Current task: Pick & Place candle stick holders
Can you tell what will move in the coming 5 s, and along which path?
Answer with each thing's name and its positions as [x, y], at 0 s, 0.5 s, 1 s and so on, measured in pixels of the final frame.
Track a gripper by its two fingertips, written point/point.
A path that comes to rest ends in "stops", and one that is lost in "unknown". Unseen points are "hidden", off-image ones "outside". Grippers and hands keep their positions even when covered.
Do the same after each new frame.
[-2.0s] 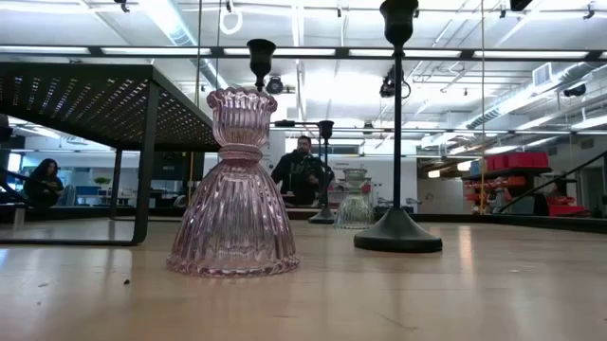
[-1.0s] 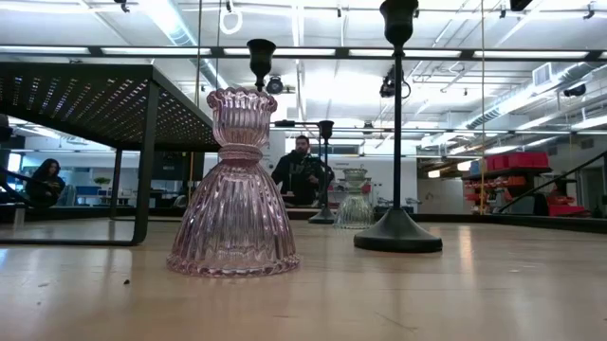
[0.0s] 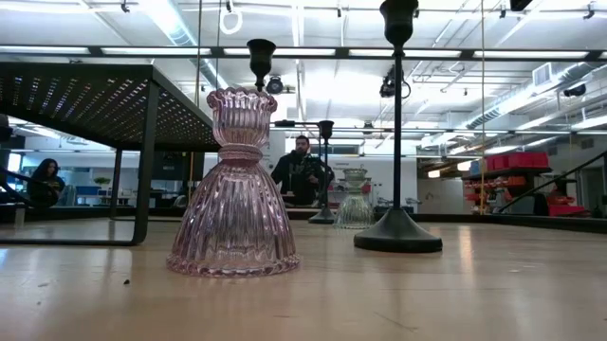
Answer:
short black metal candlestick holder: [325, 173] [325, 173] [325, 173] [325, 173] [325, 173] [325, 173] [325, 173] [325, 173] [323, 120] [321, 66] [303, 20]
robot's left gripper: outside outside outside outside outside outside outside [209, 0]/outside stops
robot's right gripper: outside outside outside outside [373, 21]/[378, 33] [345, 90]/[359, 105] [326, 123]/[345, 137] [302, 137]/[321, 146] [313, 152]/[314, 153] [317, 115]/[318, 116] outside

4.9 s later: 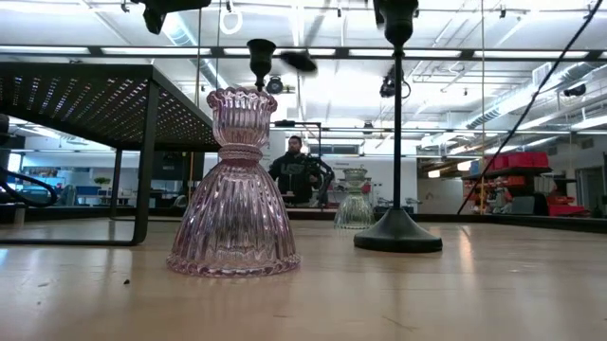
short black metal candlestick holder: [319, 23] [243, 8] [217, 6] [201, 7] [182, 22] [144, 49] [145, 59] [147, 68] [142, 67] [138, 65] [137, 63]
robot's left gripper: [211, 7]/[211, 5] [213, 0]/outside [229, 16]/outside [230, 5]/[230, 4] [185, 41]/[185, 41] [145, 75]/[145, 75] [147, 107]/[147, 106] [144, 115]/[145, 114] [147, 116]/[148, 115] [139, 100]/[148, 94] [143, 92]/[153, 81]

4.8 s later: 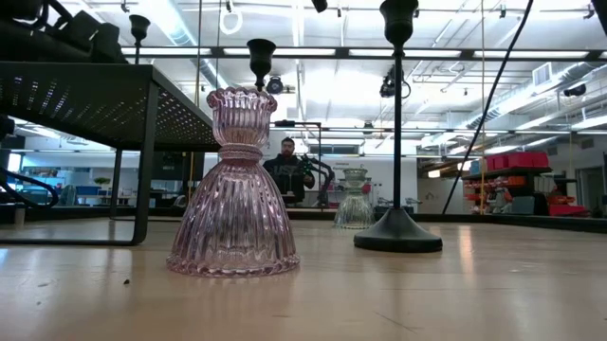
robot's left gripper: [144, 97]/[153, 87] [134, 59]/[144, 46] [127, 24]/[132, 4] outside outside outside outside outside outside outside outside
robot's right gripper: outside outside outside [270, 34]/[279, 44] [258, 129]/[267, 135] [249, 141]/[264, 151] [245, 152]/[264, 161] [237, 140]/[255, 152] [237, 98]/[254, 113] [235, 98]/[252, 113] [227, 91]/[245, 107]

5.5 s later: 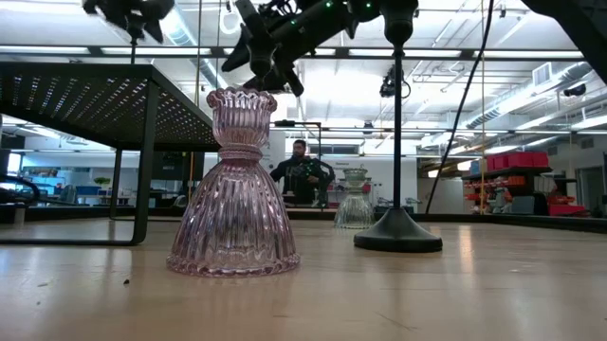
robot's left gripper: [144, 39]/[159, 41] [144, 46]/[160, 45] [171, 62]/[184, 59] [178, 107]/[191, 107] [196, 145]/[208, 142] [226, 167]/[234, 160] [237, 174]/[244, 168] [238, 179]/[244, 174] [239, 187]/[243, 185] [237, 181]/[238, 181] [232, 159]/[233, 158]
robot's right gripper: [221, 70]/[238, 89] [212, 54]/[230, 76] [211, 53]/[229, 74] [212, 58]/[229, 80] [217, 40]/[233, 65] [223, 46]/[241, 69] [223, 45]/[242, 70] [223, 45]/[242, 70] [222, 44]/[241, 69] [223, 45]/[241, 70] [229, 55]/[248, 76]

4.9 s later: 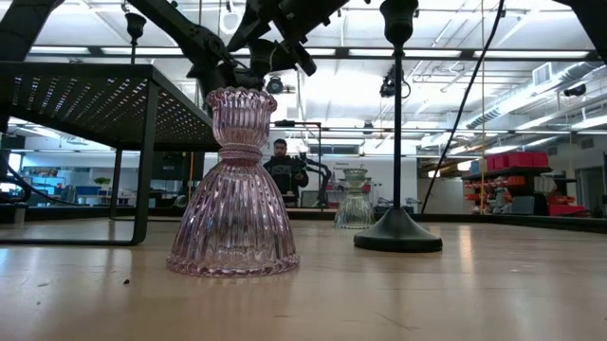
pink ribbed glass candle holder: hidden [245, 106] [237, 76] [228, 22] [196, 6] [174, 2] [17, 3] [18, 15] [21, 34] [16, 33] [14, 33]
robot's left gripper: [233, 166]/[234, 166] [235, 116]/[236, 115] [233, 63]/[233, 62] [222, 11]/[223, 10] outside outside outside outside [26, 12]/[29, 9] [1, 8]/[8, 2] outside
robot's right gripper: [228, 54]/[247, 75] [234, 62]/[253, 81] [236, 65]/[254, 82] [238, 68]/[255, 84] [267, 71]/[283, 80] [288, 63]/[302, 72] stops

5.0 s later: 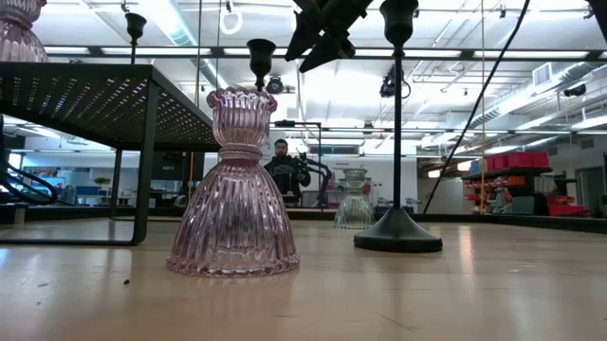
pale green ribbed glass candle holder: [355, 199] [355, 199] [355, 199] [355, 199] [355, 199] [355, 199] [355, 199] [356, 199] [347, 191] [327, 33] hidden
robot's right gripper: [285, 62]/[300, 71] [283, 60]/[296, 70] [296, 71]/[307, 81] [340, 109]/[350, 117] [358, 133]/[369, 142] [362, 162]/[378, 172] [350, 188]/[368, 194] [342, 182]/[356, 187] [337, 171]/[344, 175] [325, 8]/[328, 18] outside

